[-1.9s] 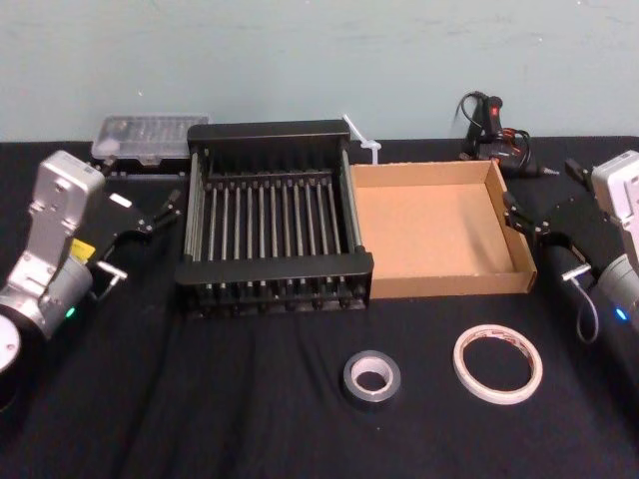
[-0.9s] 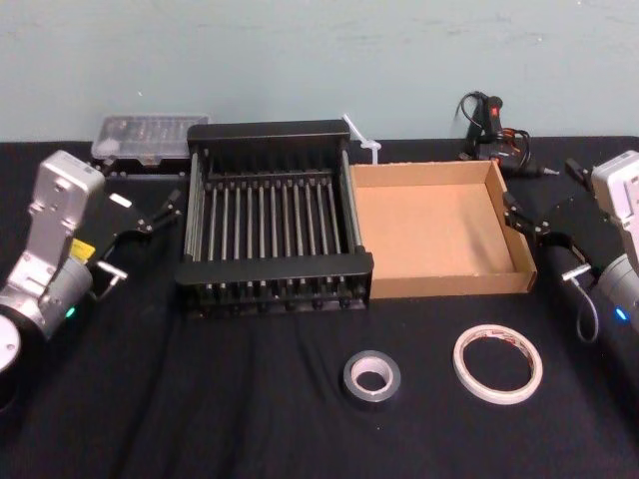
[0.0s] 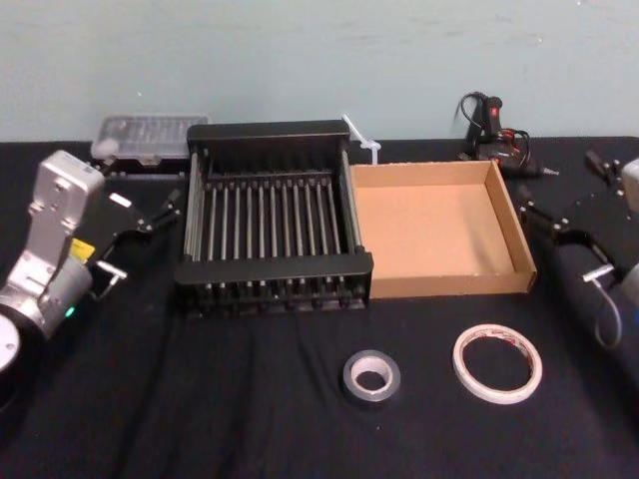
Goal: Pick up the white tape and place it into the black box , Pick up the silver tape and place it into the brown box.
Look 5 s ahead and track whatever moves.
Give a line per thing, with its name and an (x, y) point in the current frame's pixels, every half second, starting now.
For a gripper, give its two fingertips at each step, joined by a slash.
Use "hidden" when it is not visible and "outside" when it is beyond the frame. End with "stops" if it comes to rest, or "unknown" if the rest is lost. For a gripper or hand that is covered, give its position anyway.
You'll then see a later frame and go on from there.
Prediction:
robot's right gripper: (522, 186)/(585, 156) (543, 213)/(607, 182) (534, 283)/(590, 251) (516, 329)/(567, 298) (504, 339)/(552, 309) (497, 345)/(544, 316) (496, 347)/(543, 319) (496, 348)/(542, 320) (497, 347)/(540, 321) (508, 340)/(530, 326) (519, 336)/(524, 333)

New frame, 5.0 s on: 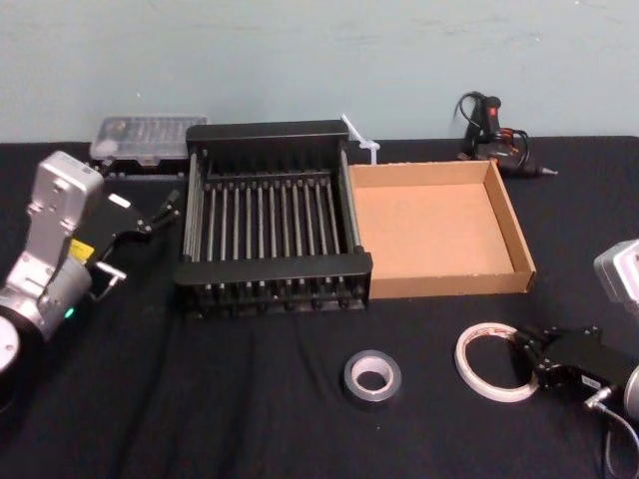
white tape roll: (499, 362) (499, 362) (497, 340) (494, 304) (472, 258) (428, 226) (378, 206) (341, 208) (326, 224) (312, 240) (306, 250)
robot's right gripper: (519, 336)/(524, 333) (519, 336)/(524, 333) (516, 325)/(521, 322) (516, 285)/(521, 282) (500, 233)/(505, 230) (450, 195)/(455, 191) (396, 175)/(400, 172) (350, 171)/(354, 167) (325, 170)/(329, 166) (326, 170)/(330, 165) (315, 178)/(336, 156)

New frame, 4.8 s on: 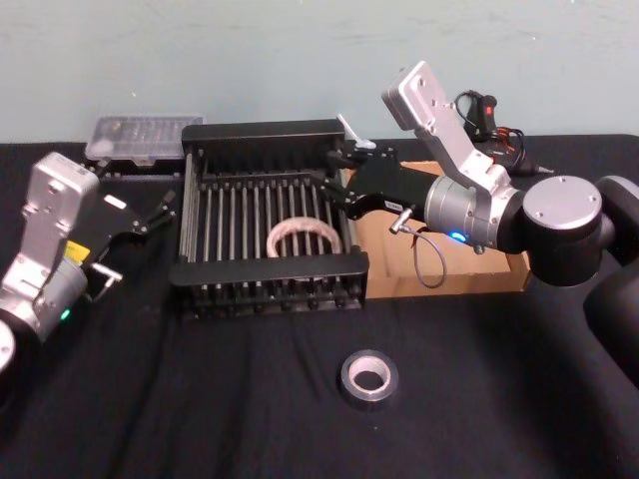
robot's right gripper: (320, 174)/(333, 160) (309, 184)/(342, 151) (309, 187)/(349, 147) (340, 191)/(381, 149) (397, 258)/(435, 210) (396, 333)/(429, 281) (383, 363)/(415, 313) (375, 367)/(406, 319) (369, 372)/(399, 326) (364, 372)/(395, 326) (362, 375)/(392, 328)

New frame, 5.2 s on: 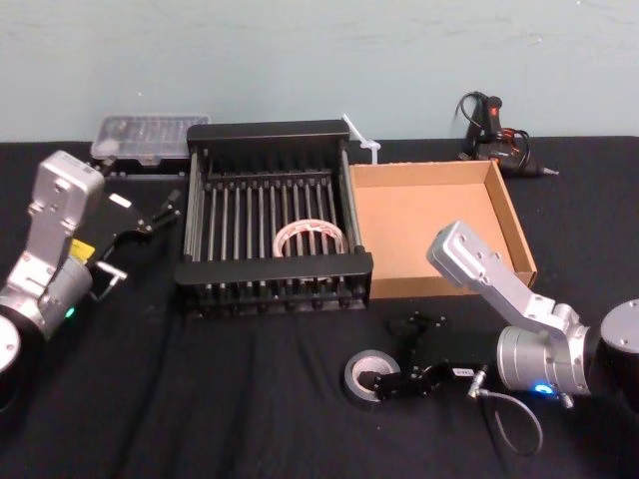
silver tape roll: (371, 380) (371, 378) (372, 376) (374, 375) (375, 371) (383, 351) (424, 292) (448, 243) (449, 230) (449, 227) (449, 238)
robot's right gripper: (362, 375)/(392, 329) (363, 374)/(391, 330) (369, 363)/(384, 339) (377, 355)/(382, 347) (376, 354)/(382, 346) (389, 331)/(394, 323) (431, 274)/(438, 268) (460, 228)/(467, 222) (461, 210)/(469, 205) stops

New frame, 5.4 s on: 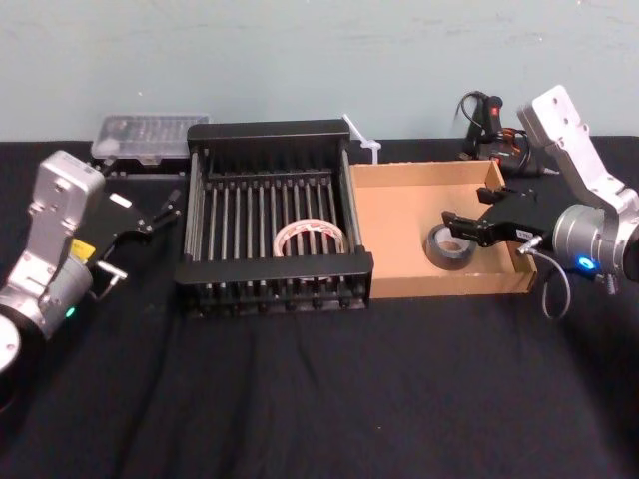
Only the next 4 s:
robot's right gripper: (447, 215)/(477, 196) (441, 219)/(485, 192) (455, 191)/(505, 163) (494, 167)/(556, 136) (499, 186)/(561, 156) stops

